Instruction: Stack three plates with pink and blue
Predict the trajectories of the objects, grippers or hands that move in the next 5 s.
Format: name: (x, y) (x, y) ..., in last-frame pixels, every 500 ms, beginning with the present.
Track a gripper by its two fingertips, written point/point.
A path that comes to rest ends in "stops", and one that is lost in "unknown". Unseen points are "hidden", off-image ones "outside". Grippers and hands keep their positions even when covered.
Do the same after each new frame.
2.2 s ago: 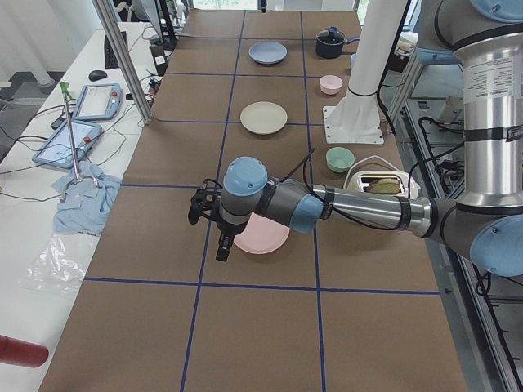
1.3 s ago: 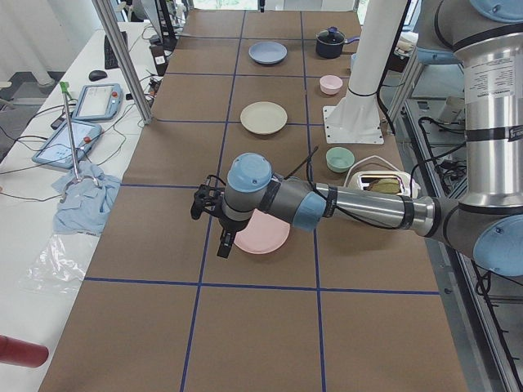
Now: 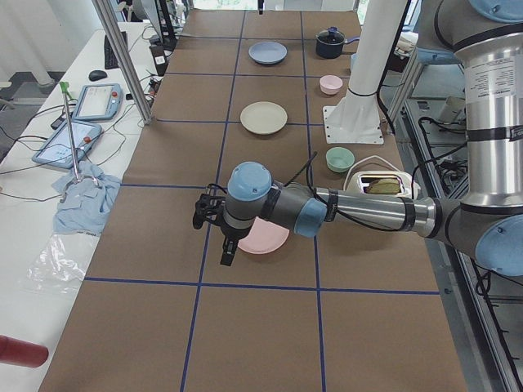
pink plate: (261, 232) (261, 232) (261, 232) (261, 232) (261, 232) (261, 227) (261, 226) (261, 223) (261, 217) (258, 194) (252, 142)
robot's left gripper: (225, 260)/(233, 232) (226, 260)/(233, 232) (225, 258)/(233, 230) (227, 258)/(235, 231) (242, 256)/(249, 231) (248, 263)/(256, 240) (250, 263)/(258, 241) (251, 261)/(257, 244) (255, 253)/(255, 251) (251, 220)/(251, 219) (249, 170)/(249, 168)
robot's right gripper: (263, 11)/(264, 5) (263, 13)/(264, 6) (263, 13)/(263, 7) (264, 14)/(264, 9) (264, 18)/(264, 12) (265, 20)/(264, 14) (265, 21)/(264, 15) (265, 21)/(264, 15) (265, 21)/(264, 15) (265, 23)/(263, 17) (265, 29)/(264, 23)

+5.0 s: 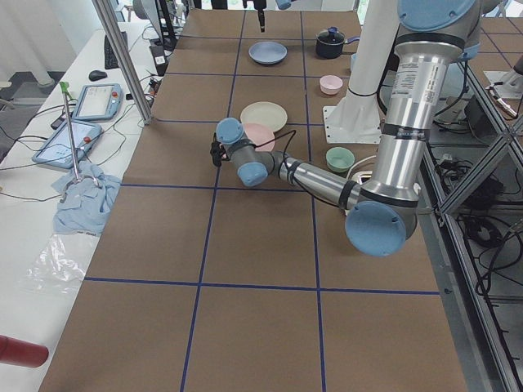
pink plate: (252, 141) (256, 130) (261, 118) stops
robot's left gripper: (249, 169)/(249, 168) (260, 132)/(260, 131) (264, 128)/(264, 127) (265, 126)/(265, 125) (266, 127)/(266, 125) (267, 128)/(267, 118) stops
robot's right gripper: (265, 29)/(264, 23) (265, 34)/(264, 28) (265, 35)/(264, 29) (265, 35)/(264, 29) (266, 36)/(264, 30) (268, 39)/(266, 33) (270, 41)/(268, 36) (270, 43)/(269, 37) (269, 44)/(268, 39) (269, 44)/(269, 42) (266, 40)/(266, 40)

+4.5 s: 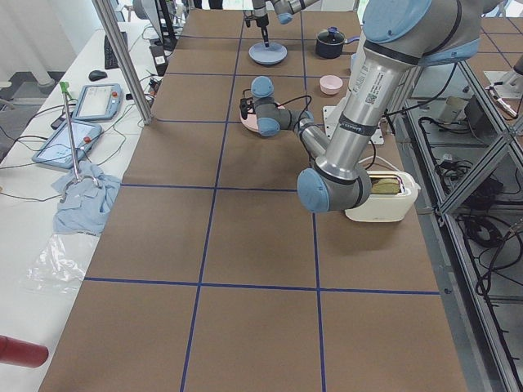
blue plate: (267, 52) (261, 52) (256, 63) (254, 80) (256, 92) (262, 102) (263, 106) (263, 110) stops
robot's left gripper: (267, 127)/(267, 117) (267, 126)/(267, 115) (261, 130)/(260, 119) (257, 149)/(257, 138) (256, 152)/(256, 140) (256, 152)/(256, 140) (256, 153)/(256, 141) (253, 157)/(254, 145) (238, 189)/(242, 176) (211, 240)/(219, 223) (206, 261)/(218, 235)
robot's right gripper: (269, 44)/(269, 42) (267, 40)/(267, 40) (258, 42)/(258, 42) (260, 65)/(260, 65) (271, 86)/(271, 86) (273, 90)/(273, 90) (269, 93)/(273, 92) (262, 83)/(270, 80) (251, 53)/(258, 50) (254, 26)/(257, 21) (258, 10)/(259, 4)

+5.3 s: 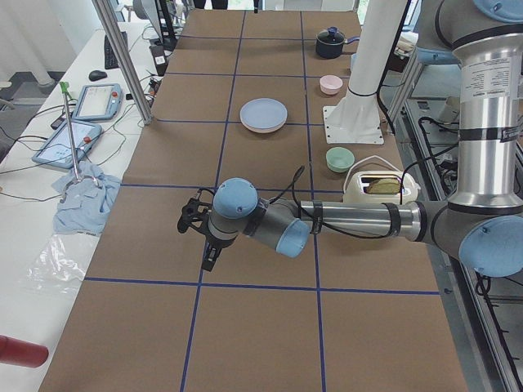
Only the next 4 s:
robot's left gripper: (208, 263)/(219, 235) (208, 264)/(220, 236) (205, 260)/(218, 233) (202, 258)/(215, 231) (200, 255)/(213, 228) (200, 256)/(213, 229) (201, 258)/(214, 231) (206, 265)/(217, 237) (209, 277)/(218, 249)

